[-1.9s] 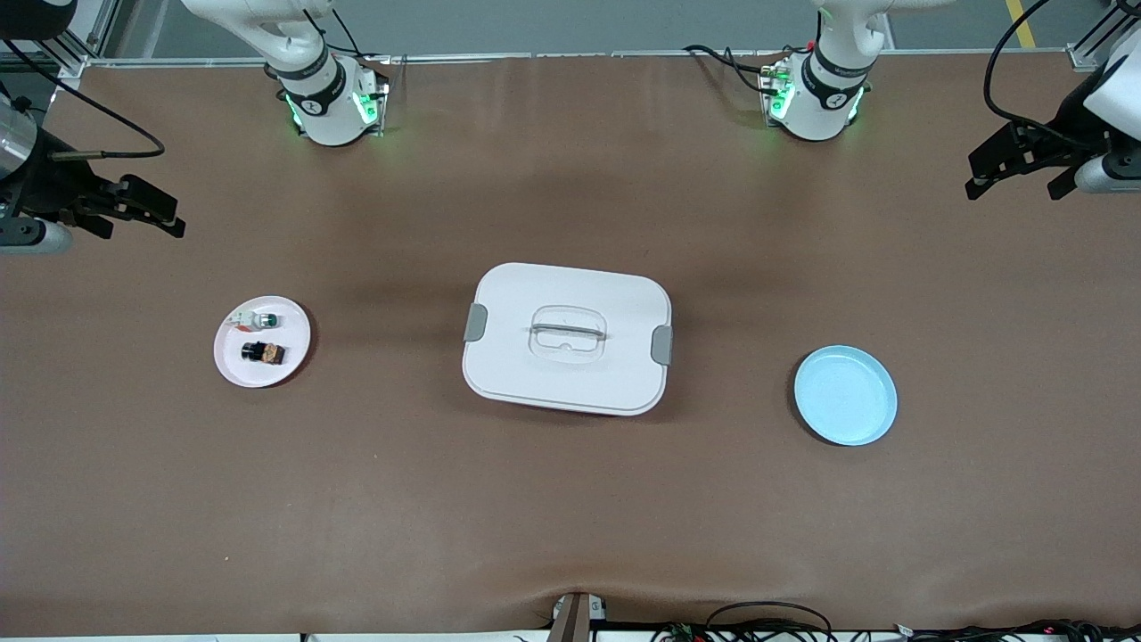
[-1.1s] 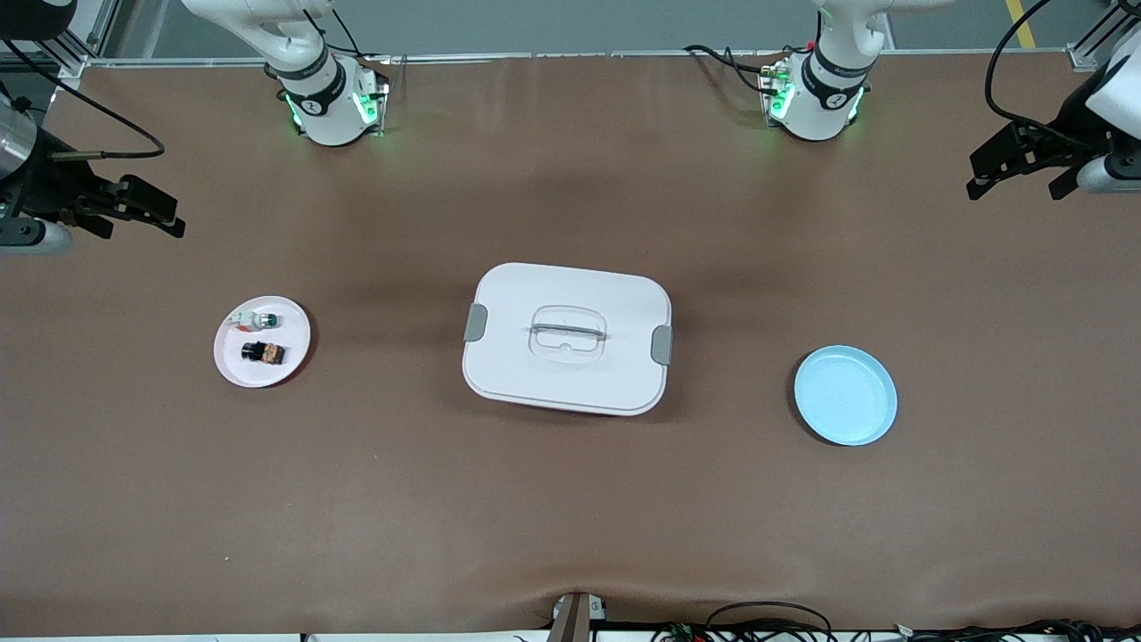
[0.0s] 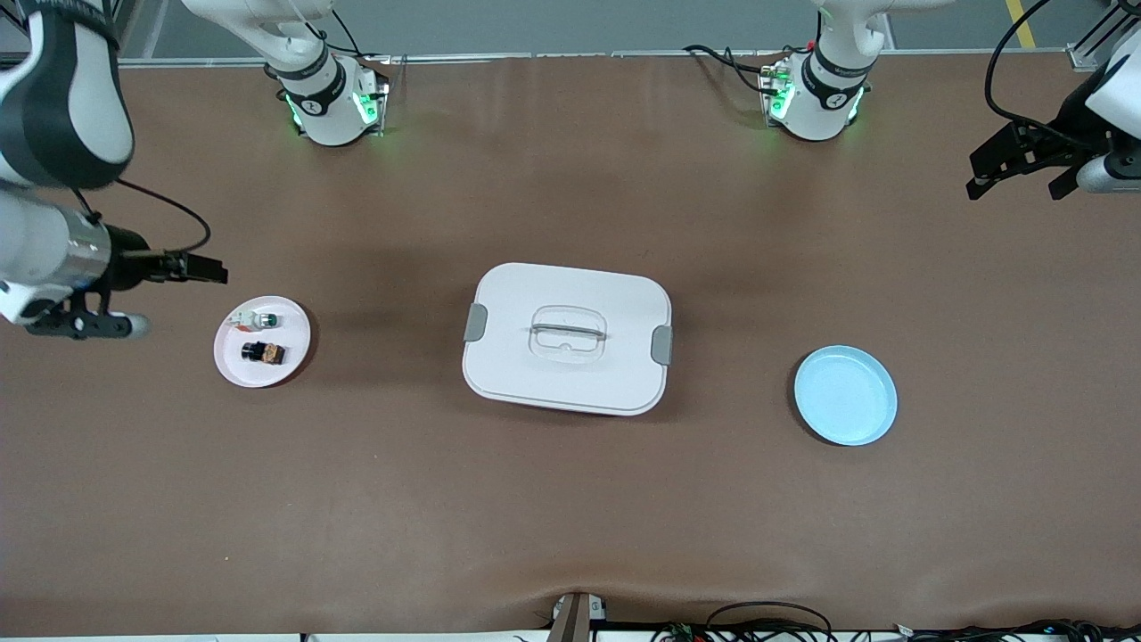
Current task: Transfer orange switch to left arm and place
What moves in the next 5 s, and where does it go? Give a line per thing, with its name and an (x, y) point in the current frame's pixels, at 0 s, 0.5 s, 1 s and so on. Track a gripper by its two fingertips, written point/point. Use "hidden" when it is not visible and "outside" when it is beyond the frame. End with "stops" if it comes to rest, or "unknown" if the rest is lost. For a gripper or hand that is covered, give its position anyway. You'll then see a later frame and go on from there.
robot's right gripper: (162, 272)/(221, 273) (179, 291)/(233, 294) (190, 324)/(241, 330) (193, 351)/(242, 357) (208, 355)/(254, 362) (221, 350)/(265, 357) (228, 348)/(271, 355) (233, 348)/(276, 354) (234, 349)/(277, 355) (239, 350)/(275, 355) (244, 346)/(275, 352)

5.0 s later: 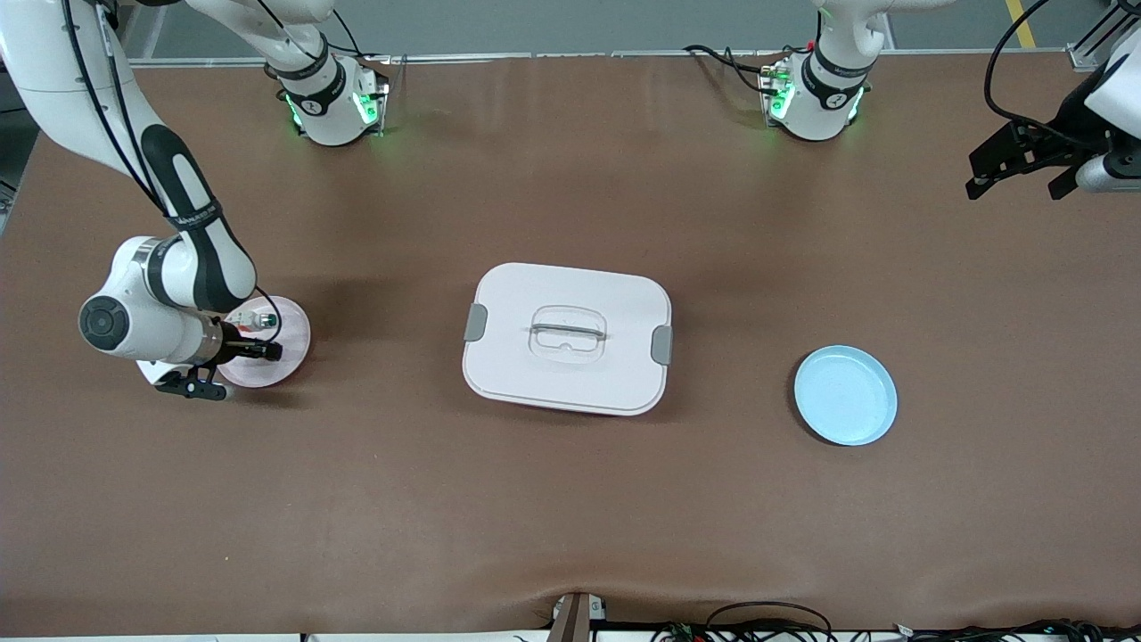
orange and black switch: (262, 351) (277, 342) (338, 342) (403, 345) (469, 352) (535, 360) (584, 350) (622, 327) (659, 304) (678, 296) (682, 296)
robot's left gripper: (971, 195)/(1047, 195) (961, 188)/(1033, 192) (920, 160)/(980, 177) (880, 155)/(929, 180) (850, 169)/(892, 196) (806, 180)/(850, 209) (743, 222)/(789, 248) (695, 261)/(739, 287) (695, 267)/(734, 296) (686, 282)/(724, 310) (675, 285)/(712, 312)
robot's right gripper: (243, 347)/(275, 352) (260, 335)/(288, 345) (329, 327)/(354, 347) (396, 327)/(417, 355) (463, 328)/(478, 363) (530, 341)/(537, 382) (604, 313)/(608, 357) (656, 291)/(656, 339) (681, 265)/(683, 312) (685, 264)/(683, 312) (695, 270)/(691, 318)

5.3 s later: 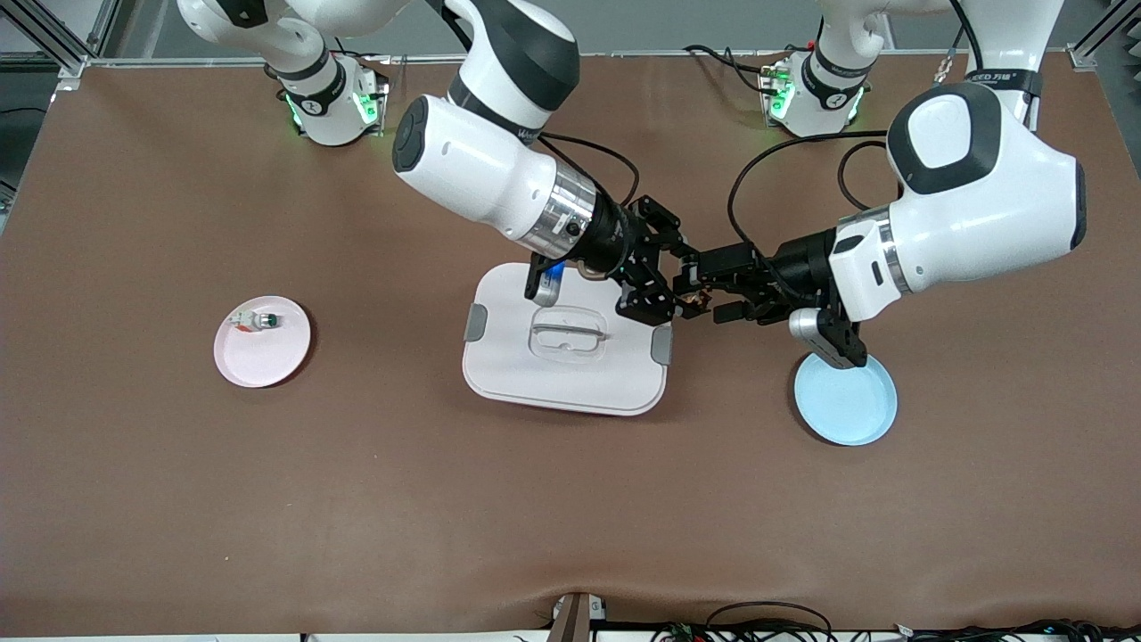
orange and black switch: (685, 292) (690, 291) (693, 292) (703, 296) (708, 296) (730, 296) (759, 296) (802, 294) (849, 288) (887, 281) (916, 273)
robot's left gripper: (675, 287)/(712, 314) (676, 296)/(690, 307) (677, 296)/(691, 308) (683, 302)/(697, 313) (686, 303)/(699, 314) (704, 306)/(718, 317) (740, 306)/(756, 316) (786, 303)/(804, 313) (837, 299)/(855, 307) (876, 299)/(896, 301) (911, 297)/(930, 291)
robot's right gripper: (699, 264)/(696, 313) (704, 262)/(701, 310) (705, 262)/(702, 310) (686, 266)/(682, 331) (597, 284)/(614, 343) (491, 283)/(527, 329) (387, 266)/(435, 302) (298, 263)/(353, 291) (210, 262)/(269, 280) (166, 262)/(224, 274) (167, 274)/(225, 286)

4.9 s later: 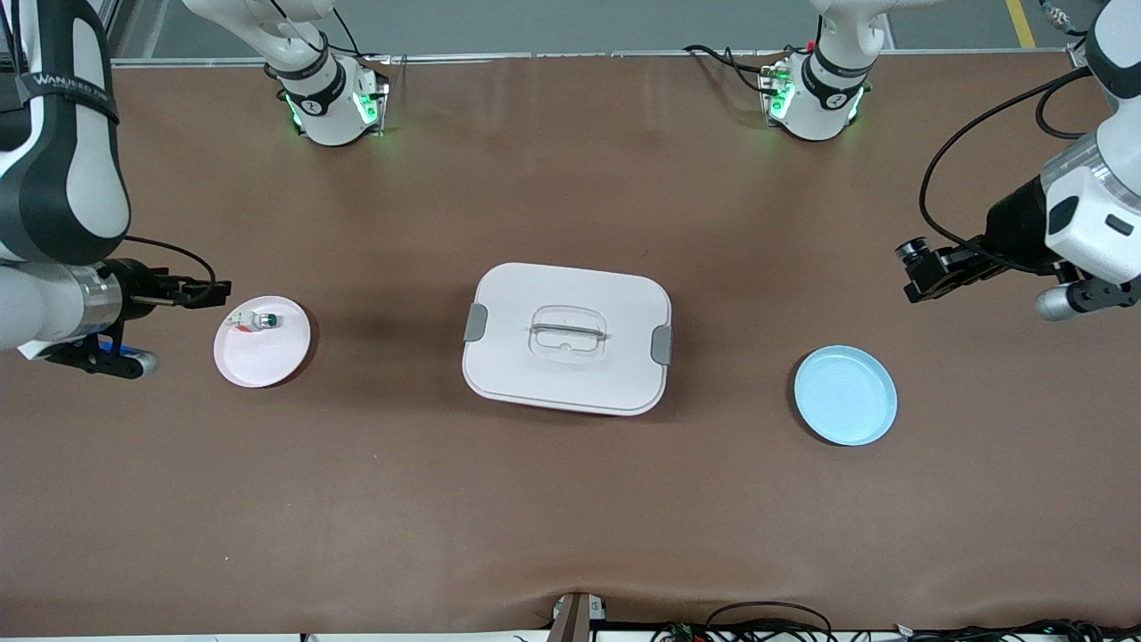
orange and black switch: (916, 273) (914, 277) (909, 291) (913, 309) (907, 333) (898, 347) (889, 358) (880, 368) (875, 374) (868, 382) (862, 383)
robot's left gripper: (908, 296)/(928, 292) (916, 304)/(929, 290) (925, 324)/(930, 303) (932, 334)/(935, 313) (926, 356)/(928, 335) (916, 375)/(917, 355) (897, 385)/(898, 365) (895, 386)/(896, 367) (887, 391)/(889, 373) (881, 398)/(882, 380) (874, 406)/(875, 388)
robot's right gripper: (168, 273)/(226, 286) (165, 272)/(222, 284) (161, 266)/(219, 278) (146, 252)/(206, 264) (135, 250)/(196, 263) (115, 258)/(181, 259) (116, 250)/(183, 249) (123, 244)/(191, 240) (118, 244)/(185, 241) (105, 257)/(174, 250) (99, 255)/(169, 247)

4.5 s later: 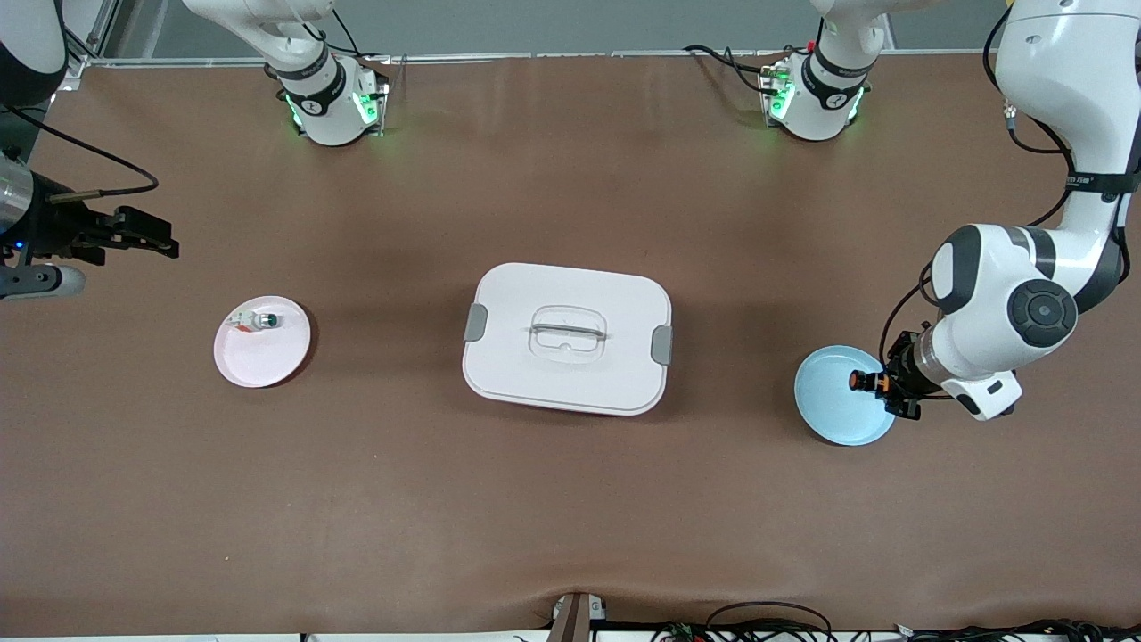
orange and black switch: (868, 382) (862, 383) (857, 385) (851, 387) stops
robot's left gripper: (882, 398)/(882, 379) (875, 405)/(876, 387) (867, 404)/(868, 387) (860, 402)/(861, 385) (860, 400)/(862, 383) (860, 404)/(861, 388) (858, 409)/(859, 392) (855, 408)/(857, 392) (855, 409)/(856, 392) (856, 419)/(859, 386) (867, 429)/(870, 383)
robot's right gripper: (106, 257)/(174, 250) (99, 255)/(168, 248) (95, 245)/(166, 238) (99, 243)/(169, 235) (104, 239)/(171, 234) (106, 239)/(173, 234) (106, 238)/(173, 233) (108, 237)/(176, 232) (110, 237)/(178, 231) (110, 229)/(178, 224) (103, 227)/(171, 222)

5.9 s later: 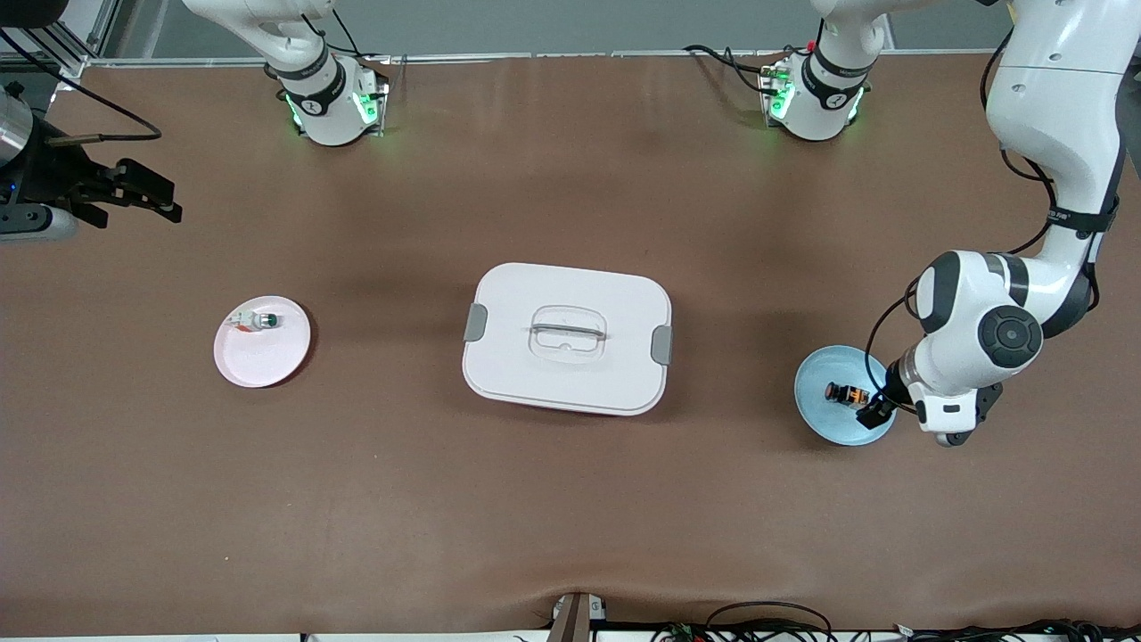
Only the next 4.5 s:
robot's left gripper: (862, 415)/(891, 379) (852, 405)/(894, 383) (849, 400)/(897, 389) (854, 401)/(902, 392) (880, 393)/(932, 384) (905, 382)/(960, 373) (930, 364)/(990, 358) (956, 346)/(1021, 338) (966, 343)/(1032, 335) (973, 340)/(1042, 331)

